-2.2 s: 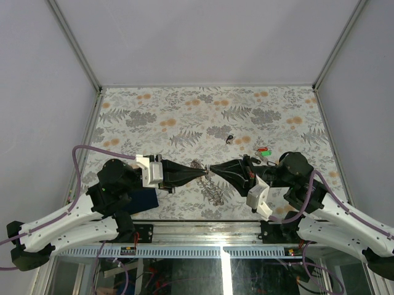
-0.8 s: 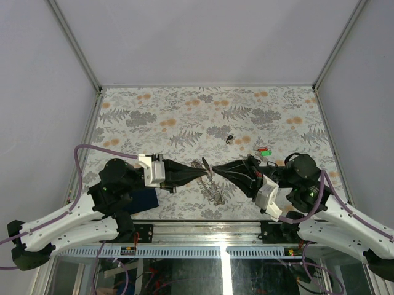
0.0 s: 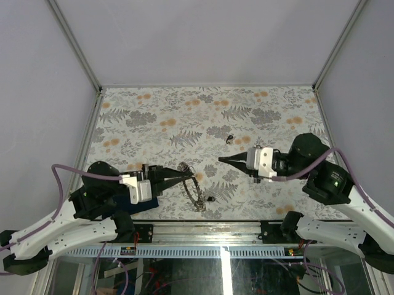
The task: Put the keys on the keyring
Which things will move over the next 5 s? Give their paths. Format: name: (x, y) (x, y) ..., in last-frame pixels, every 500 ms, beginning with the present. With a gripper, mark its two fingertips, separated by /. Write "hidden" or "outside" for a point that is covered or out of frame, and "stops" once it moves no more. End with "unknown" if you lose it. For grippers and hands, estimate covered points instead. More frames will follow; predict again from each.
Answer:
key with black-and-white tag: (209, 199) (233, 173) stops
robot's right gripper: (217, 158)/(217, 158) (219, 155)/(220, 152) (227, 159)/(236, 155) (236, 158)/(246, 156) (246, 156)/(254, 151) (247, 162)/(253, 156) (248, 161)/(252, 157) (249, 160)/(250, 158) (246, 158)/(246, 158) stops

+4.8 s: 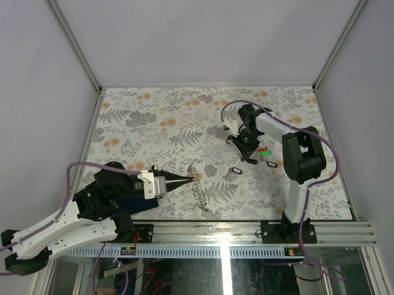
large metal keyring with small rings: (198, 188) (196, 190) (196, 186) (206, 182) (211, 180) (211, 176) (208, 171) (203, 168) (199, 171) stops
key with solid black tag: (250, 161) (248, 162) (238, 145) (227, 149) (224, 155) (225, 154) (224, 149) (217, 150) (209, 155) (206, 157) (205, 160)
robot's left gripper: (196, 180)/(196, 180) (195, 180)/(195, 180) (200, 177)/(200, 177) (210, 174)/(210, 174) (216, 169)/(216, 169) (213, 167)/(213, 167) (205, 157)/(205, 158) (199, 156)/(200, 156) (196, 158)/(196, 158) stops
robot's right gripper: (245, 160)/(247, 158) (245, 160)/(245, 160) (237, 146)/(237, 146) (228, 141)/(228, 141) (220, 154)/(220, 154) (228, 147)/(228, 147) (225, 147)/(225, 147) (217, 144)/(217, 144) (208, 154)/(208, 154) (206, 155)/(206, 155) (205, 158)/(205, 158)

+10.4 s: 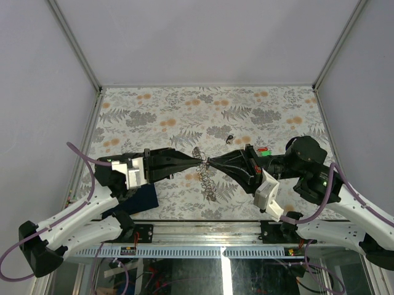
large metal keyring with small rings: (204, 174) (206, 174) (209, 174) (210, 176) (211, 177) (213, 178) (214, 176) (214, 178) (213, 179) (213, 177) (213, 175)
key with solid black tag: (207, 163) (207, 162) (211, 159) (214, 162) (216, 166) (217, 170) (215, 170) (213, 172) (213, 173) (213, 170) (212, 168)
robot's left gripper: (202, 161)/(202, 162) (203, 161)/(203, 161) (207, 159)/(207, 159) (210, 159)/(210, 160) (212, 160)/(212, 161) (213, 159)/(213, 163) (206, 148)/(207, 154) (201, 145)/(202, 148) (202, 162)/(203, 166) (178, 144)/(182, 150) (183, 146)/(187, 150)
robot's right gripper: (208, 162)/(208, 162) (209, 161)/(209, 161) (211, 163)/(211, 163) (215, 164)/(215, 164) (216, 164)/(216, 164) (216, 163)/(216, 163) (217, 162)/(217, 162) (215, 166)/(215, 166) (214, 168)/(214, 168) (205, 152)/(205, 152) (202, 145)/(202, 145)

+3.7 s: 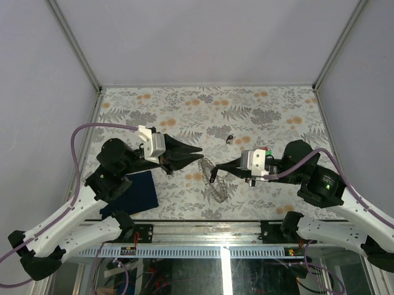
large metal keyring with small rings: (214, 180) (213, 178) (213, 176) (213, 174) (212, 172) (212, 170) (212, 168) (211, 166) (211, 164) (211, 162) (211, 160)
key with solid black tag: (214, 174) (213, 172) (213, 170) (212, 167) (212, 165) (211, 163) (211, 161) (211, 159) (210, 157) (210, 155) (209, 152)
robot's left gripper: (204, 150)/(204, 154) (194, 157)/(196, 162) (177, 142)/(181, 147) (185, 148)/(188, 151) (190, 145)/(192, 147) (204, 151)/(207, 153) (204, 145)/(209, 149) (201, 141)/(206, 145) (201, 139)/(207, 143) stops
robot's right gripper: (216, 166)/(216, 166) (208, 165)/(208, 165) (202, 151)/(202, 151) (204, 139)/(204, 139) (208, 132)/(208, 132) (209, 130)/(209, 130) (207, 132)/(207, 132) stops

